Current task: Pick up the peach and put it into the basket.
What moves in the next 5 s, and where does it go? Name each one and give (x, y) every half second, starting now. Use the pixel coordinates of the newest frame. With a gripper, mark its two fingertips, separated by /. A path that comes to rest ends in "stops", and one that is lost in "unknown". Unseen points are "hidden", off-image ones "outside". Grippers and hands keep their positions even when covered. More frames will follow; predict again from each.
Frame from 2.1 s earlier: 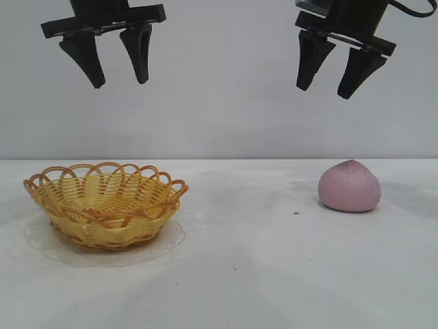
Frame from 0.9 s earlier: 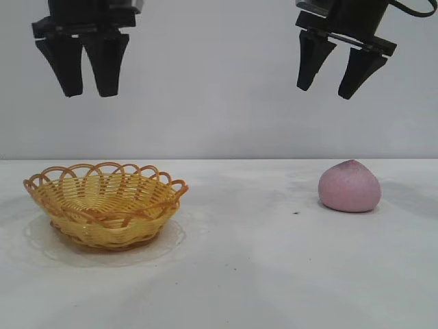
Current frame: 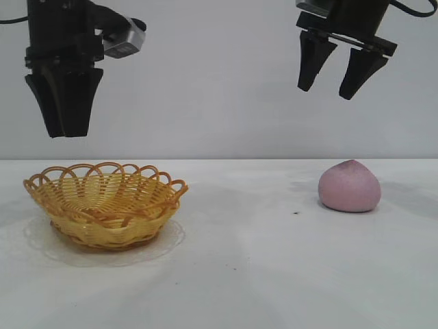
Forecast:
yellow woven basket: (106, 205) (106, 205) (117, 204) (143, 198) (200, 168) (226, 181) (221, 186) stops
left gripper: (58, 136)/(77, 136) (59, 153)/(74, 152) (63, 172)/(76, 175) (77, 176)/(89, 179) (123, 155)/(134, 148) (150, 176)/(158, 163) (134, 180)/(159, 166) (87, 155)/(143, 141) (40, 118)/(87, 121) outside outside

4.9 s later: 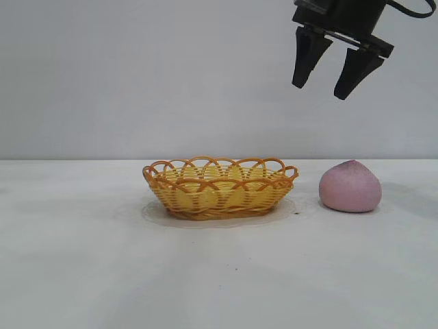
right gripper: (297, 86)/(339, 98) (297, 86)/(339, 98) (298, 87)/(341, 99) (298, 87)/(341, 100) (300, 88)/(342, 101) (282, 77)/(325, 97) (281, 76)/(324, 97) (288, 80)/(331, 98) (302, 88)/(346, 101) (321, 63)/(355, 70) (325, 47)/(359, 53)

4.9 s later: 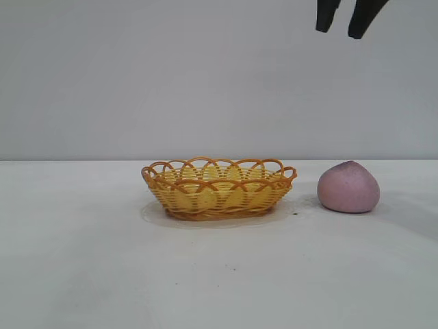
pink peach: (349, 187) (349, 187) (349, 187) (349, 187) (324, 126) (256, 103) (227, 159) (226, 178) stops
right gripper: (322, 31)/(355, 38) (336, 98)/(373, 103) (341, 155)/(372, 156) (346, 176)/(363, 172) (321, 116)/(335, 111) (257, 91)/(269, 85) (225, 148)/(240, 143) (211, 142)/(257, 138) (292, 121)/(341, 117) (374, 99)/(413, 96) (409, 88)/(437, 85)

